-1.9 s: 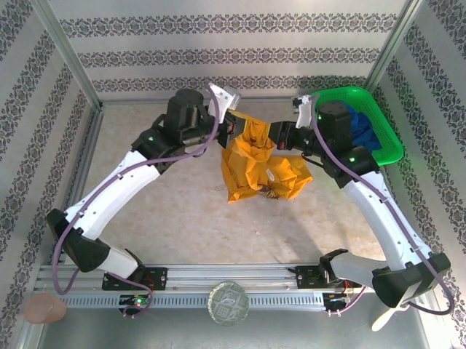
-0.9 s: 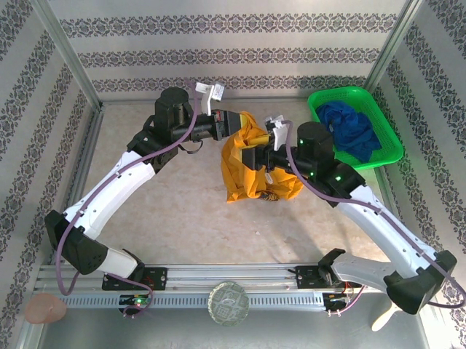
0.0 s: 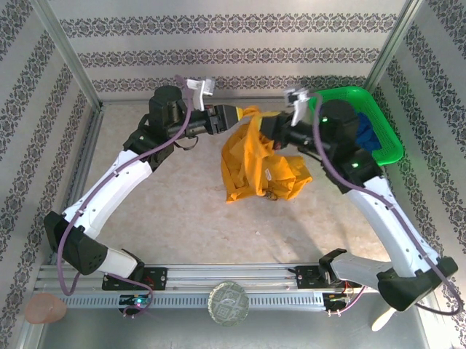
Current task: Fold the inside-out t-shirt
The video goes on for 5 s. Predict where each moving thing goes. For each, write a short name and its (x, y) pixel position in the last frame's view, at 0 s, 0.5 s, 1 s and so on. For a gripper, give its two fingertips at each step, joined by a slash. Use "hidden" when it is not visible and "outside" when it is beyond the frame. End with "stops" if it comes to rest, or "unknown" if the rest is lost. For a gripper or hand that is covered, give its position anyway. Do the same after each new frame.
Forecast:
orange t-shirt: (259, 160) (264, 161) (265, 165) (265, 166) (266, 158) (263, 129) (252, 131) (242, 132) (237, 125) (252, 100) (238, 142)
robot's left gripper: (235, 112)/(242, 112) (211, 151)/(223, 149) (216, 189)/(227, 189) (222, 186)/(231, 187) (220, 185)/(220, 185) (160, 46)/(160, 46) (125, 36)/(125, 36) (106, 16)/(106, 16) (137, 41)/(137, 41) (141, 86)/(141, 86) (141, 143)/(151, 136)
robot's right gripper: (255, 119)/(255, 119) (284, 115)/(285, 115) (293, 125)/(293, 125) (294, 127)/(294, 127) (300, 124)/(301, 124) (333, 60)/(333, 60) (367, 32)/(368, 32) (370, 17)/(370, 17) (323, 27)/(323, 28) (271, 82)/(271, 82) (197, 193)/(210, 191)

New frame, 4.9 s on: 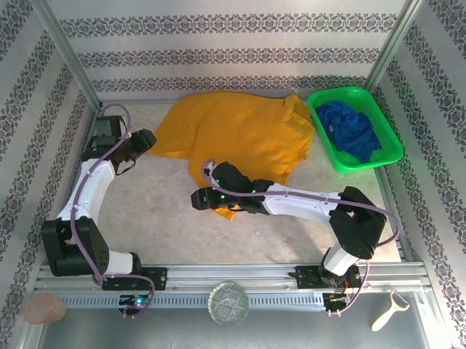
orange t-shirt: (239, 141) (234, 147) (234, 147) (236, 137) (243, 112) (262, 101) (310, 140) (288, 117) (274, 108) (288, 152) (288, 145)
robot's left gripper: (144, 146)/(153, 139) (176, 173)/(187, 169) (217, 203)/(230, 203) (253, 200)/(267, 205) (244, 190)/(244, 190) (172, 45)/(172, 45) (143, 31)/(143, 31) (201, 95)/(213, 97) (246, 142)/(263, 149) (228, 108)/(249, 112) (239, 110)/(259, 118)
robot's right gripper: (194, 198)/(206, 196) (283, 153)/(298, 162) (287, 157)/(303, 167) (285, 155)/(298, 163) (288, 148)/(289, 149) (332, 29)/(332, 29) (382, 18)/(383, 18) (315, 30)/(315, 30) (301, 28)/(301, 28) (310, 34)/(310, 34) (305, 40)/(305, 40)

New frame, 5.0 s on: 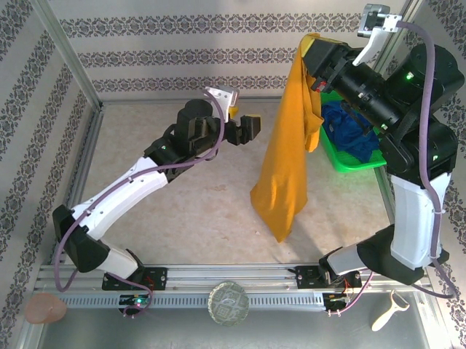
orange t-shirt: (288, 145) (281, 134) (275, 122) (263, 118) (215, 122) (229, 156) (243, 167) (243, 167) (240, 166) (243, 168) (250, 172)
robot's left gripper: (238, 110)/(259, 118) (242, 145)/(259, 153) (260, 171)/(280, 182) (219, 118)/(219, 118) (181, 73)/(181, 74) (199, 153)/(200, 153) (205, 131)/(216, 128) (177, 158)/(198, 153) (157, 167)/(178, 158) (172, 176)/(192, 170) (186, 203)/(209, 202)
robot's right gripper: (305, 40)/(305, 40) (293, 27)/(294, 27) (286, 22)/(287, 22) (310, 24)/(310, 24) (278, 76)/(279, 76) (287, 158)/(288, 158) (297, 132)/(311, 140) (236, 178)/(252, 176) (226, 181)/(226, 181) (289, 154)/(290, 154) (291, 194)/(305, 200)

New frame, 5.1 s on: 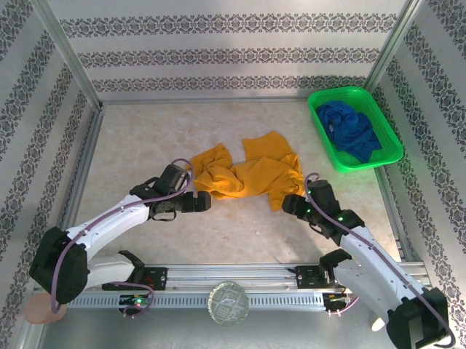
orange t-shirt: (251, 172) (251, 170) (250, 168) (250, 157) (251, 139) (252, 124) (249, 121) (239, 124) (238, 139) (237, 155) (235, 162)
robot's left gripper: (184, 204)/(208, 203) (174, 198)/(198, 195) (174, 201)/(199, 199) (190, 203)/(212, 204) (207, 183)/(207, 183) (153, 79)/(153, 79) (155, 76)/(155, 76) (158, 56)/(158, 56) (158, 86)/(158, 86) (178, 186)/(179, 186) (158, 194)/(178, 190)
robot's right gripper: (286, 202)/(300, 207) (270, 203)/(285, 207) (281, 177)/(281, 177) (303, 156)/(303, 156) (307, 148)/(307, 148) (355, 75)/(356, 75) (360, 57)/(360, 57) (326, 13)/(326, 14) (316, 95)/(316, 95) (296, 216)/(296, 216) (301, 211)/(301, 212)

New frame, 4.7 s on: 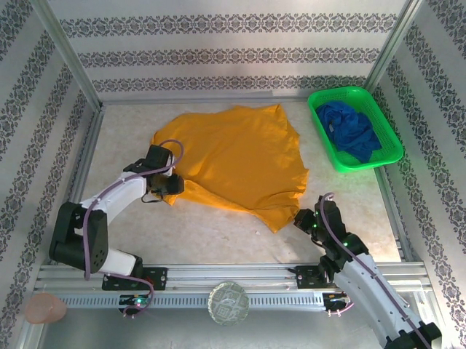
robot's left gripper: (173, 188)/(181, 188) (156, 212)/(172, 204) (161, 219)/(170, 212) (165, 215)/(169, 213) (156, 206)/(156, 206) (147, 207)/(147, 207) (145, 205)/(145, 205) (145, 205)/(145, 205) (141, 204)/(141, 204) stops
robot's right gripper: (298, 215)/(298, 215) (302, 213)/(302, 213) (302, 213)/(302, 214) (303, 214)/(303, 214) (303, 214)/(315, 224) (291, 224)/(301, 229) (276, 234)/(288, 236) (279, 232)/(279, 232) (283, 205)/(283, 205) (287, 228)/(299, 229) (274, 236)/(287, 235)

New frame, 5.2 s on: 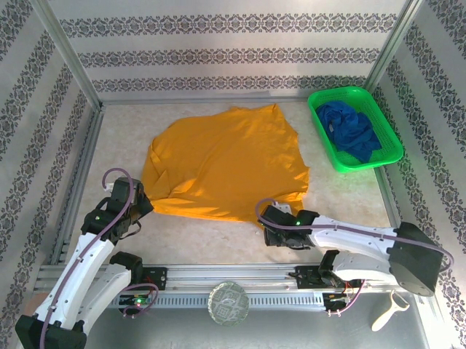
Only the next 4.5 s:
orange t-shirt: (230, 167) (229, 167) (228, 159) stops
robot's left gripper: (142, 203)/(142, 203) (141, 202)/(141, 202) (141, 201)/(141, 201) (145, 176)/(145, 176) (136, 164)/(154, 150) (146, 193)/(163, 179) (144, 194)/(161, 180) (140, 198)/(158, 184) (140, 197)/(158, 183) (140, 192)/(158, 177)
robot's right gripper: (270, 237)/(284, 236) (276, 226)/(277, 226) (280, 193)/(281, 193) (266, 156)/(267, 156) (268, 162)/(285, 161) (270, 190)/(282, 188) (286, 202)/(286, 202) (278, 199)/(288, 199) (264, 206)/(270, 205) (274, 182)/(275, 182)

